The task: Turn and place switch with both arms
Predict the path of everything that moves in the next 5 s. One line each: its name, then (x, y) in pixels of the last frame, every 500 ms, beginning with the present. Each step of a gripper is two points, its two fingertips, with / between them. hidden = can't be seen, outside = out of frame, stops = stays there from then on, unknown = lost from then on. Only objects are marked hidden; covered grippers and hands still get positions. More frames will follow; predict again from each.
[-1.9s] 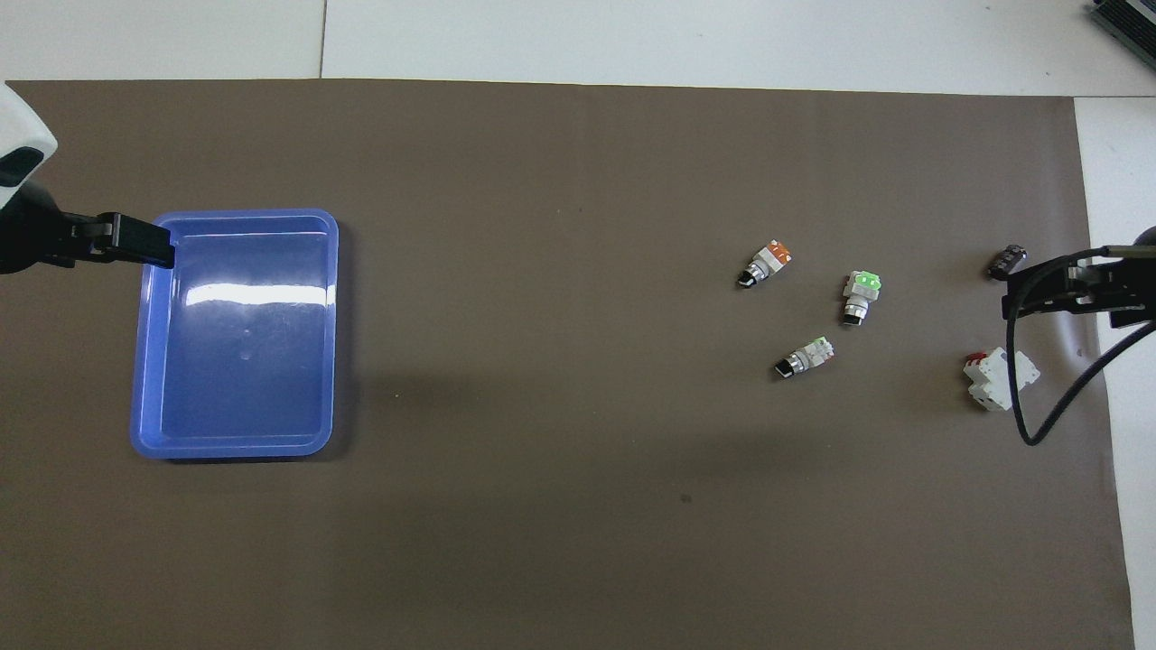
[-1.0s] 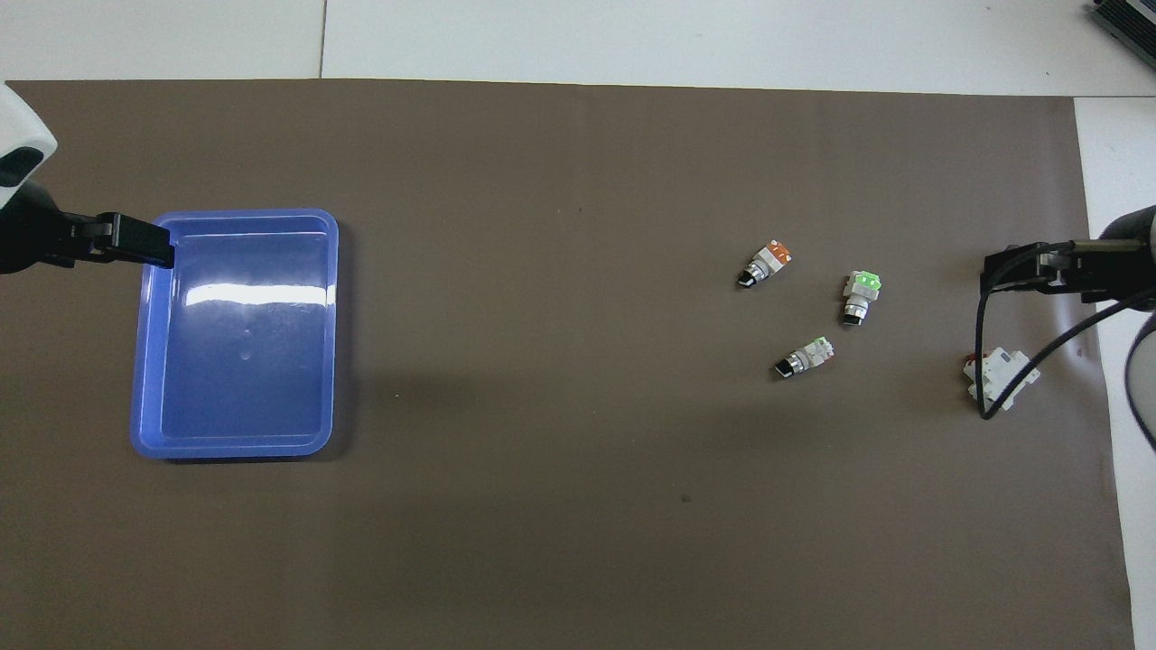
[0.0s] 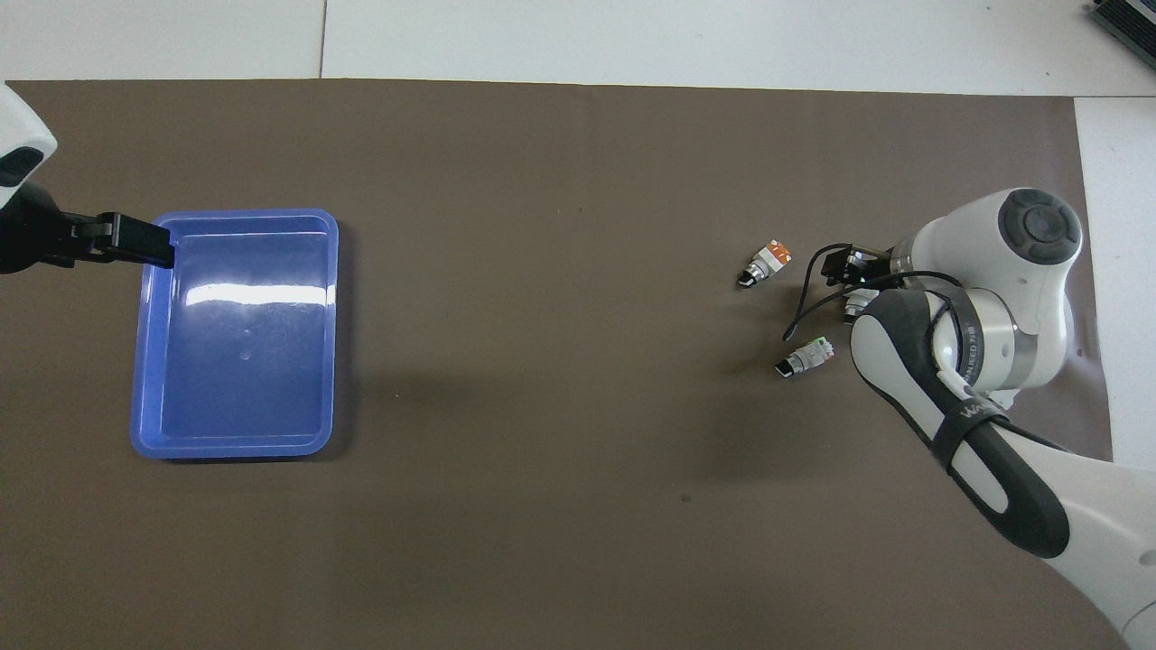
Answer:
green and white rotary switch: (862, 298) (862, 298) (860, 297) (827, 289) (735, 274) (608, 274) (504, 284) (485, 271) (473, 276) stops
robot's left gripper: (164, 255)/(69, 254) (164, 255)/(69, 254) (164, 255)/(69, 254) (164, 255)/(69, 254) (165, 255)/(69, 254) (192, 254)/(98, 253) (274, 231)/(201, 247) (380, 216)/(329, 230) (429, 248)/(394, 256) (429, 263)/(405, 275) (445, 265)/(426, 283)
robot's right gripper: (888, 301)/(829, 279) (880, 303)/(823, 280) (865, 297)/(839, 287) (847, 289)/(824, 273) (733, 284)/(717, 255) (603, 298)/(595, 261) (502, 306)/(503, 267) (478, 294)/(481, 256) (468, 298)/(471, 259) stops

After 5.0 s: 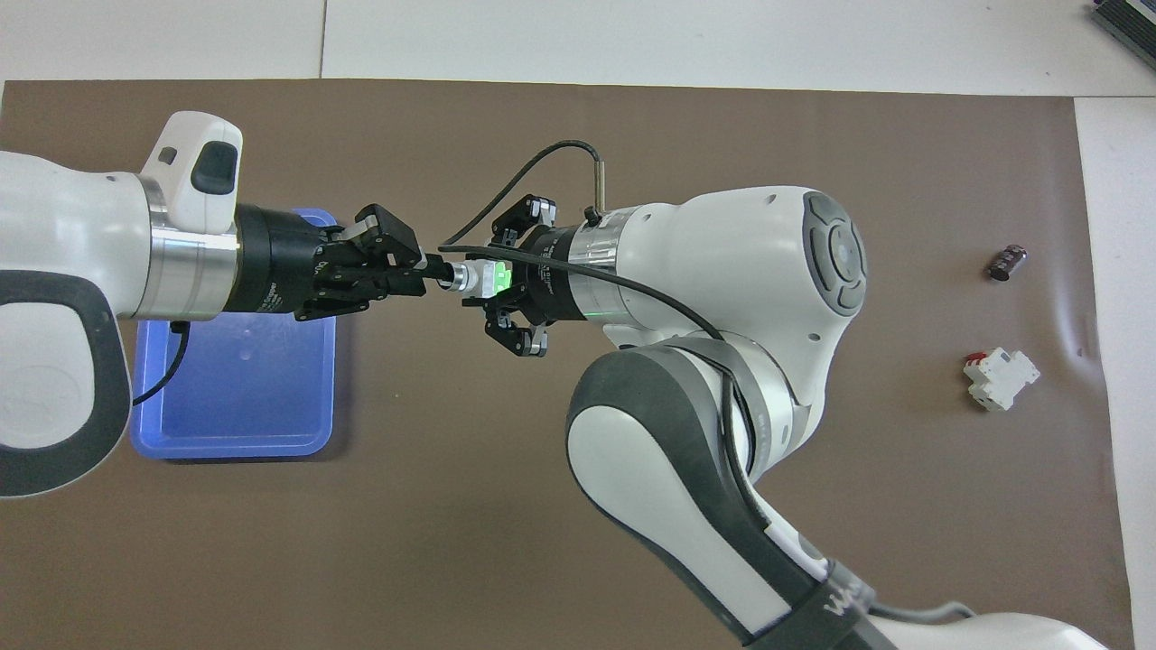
robot's left gripper: (442, 265)/(422, 282) (459, 269)/(444, 286) (456, 274)/(446, 285) (453, 277)/(448, 284) (453, 277)/(448, 284) (452, 278)/(445, 282) (451, 280)/(444, 281) (451, 281)/(444, 279) (459, 268)/(453, 266) (461, 265)/(455, 262) (475, 261)/(469, 259)
robot's right gripper: (469, 299)/(472, 260) (470, 299)/(473, 260) (471, 299)/(473, 260) (471, 299)/(474, 261) (471, 299)/(474, 261) (471, 298)/(474, 259) (471, 297)/(474, 258) (472, 296)/(475, 257) (480, 285)/(484, 246) (482, 282)/(486, 242) (475, 320)/(482, 232)

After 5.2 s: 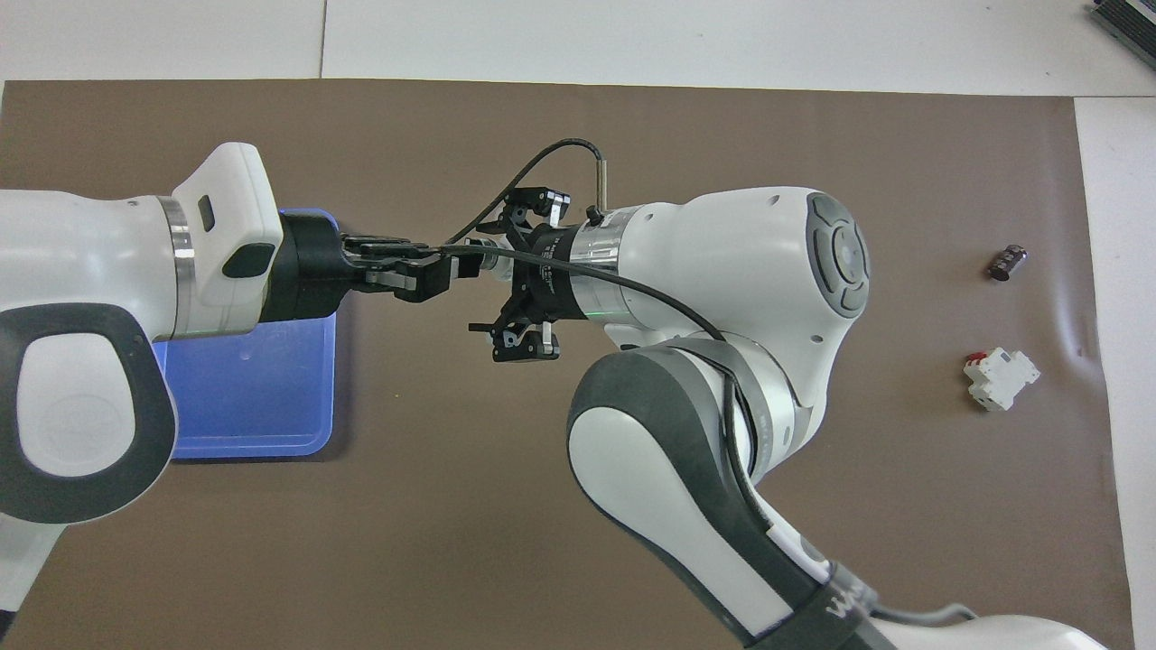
green and white rotary switch: (484, 262) (446, 266) (313, 296) (202, 324) (188, 332) (207, 335) stops
robot's left gripper: (476, 261)/(469, 258) (429, 262)/(422, 260) (286, 303)/(279, 301) (138, 334)/(130, 332) (167, 331)/(160, 330) (166, 297)/(124, 291) (204, 252)/(126, 246) (187, 277)/(93, 267) (180, 276)/(78, 266) (175, 246)/(73, 237) (173, 241)/(73, 237)
robot's right gripper: (475, 322)/(482, 232) (476, 322)/(482, 232) (498, 324)/(496, 234) (619, 315)/(581, 238) (803, 269)/(734, 219) (937, 269)/(849, 242) (1050, 278)/(950, 263) (1125, 294)/(1020, 277) (1111, 308)/(1007, 293) (1111, 314)/(1007, 299) (1094, 318)/(995, 301)

